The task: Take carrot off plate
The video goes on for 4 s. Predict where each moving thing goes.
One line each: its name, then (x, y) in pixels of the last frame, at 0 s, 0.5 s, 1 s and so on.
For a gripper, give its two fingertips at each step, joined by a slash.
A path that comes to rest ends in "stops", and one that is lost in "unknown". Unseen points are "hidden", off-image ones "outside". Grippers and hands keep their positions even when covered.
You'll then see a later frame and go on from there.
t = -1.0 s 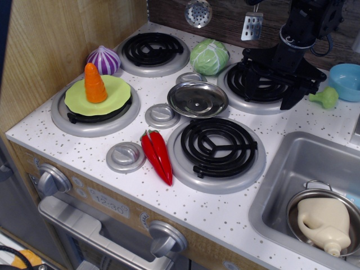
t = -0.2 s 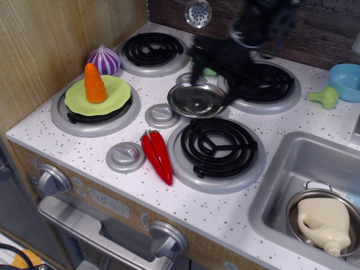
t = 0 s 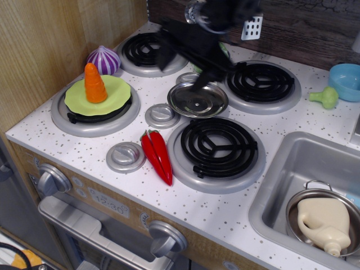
orange toy carrot: (95, 85) (95, 85) (95, 85) (96, 85) (96, 86) (98, 89) (105, 105) (99, 132) (91, 137)
black robot gripper: (161, 70)/(195, 91) (111, 51)/(139, 73) (88, 49)/(114, 71) (87, 60)/(109, 78) (86, 71)/(105, 85) (87, 82)/(103, 93) (93, 97)/(114, 110) (84, 127)/(106, 138) (73, 136)/(98, 148)

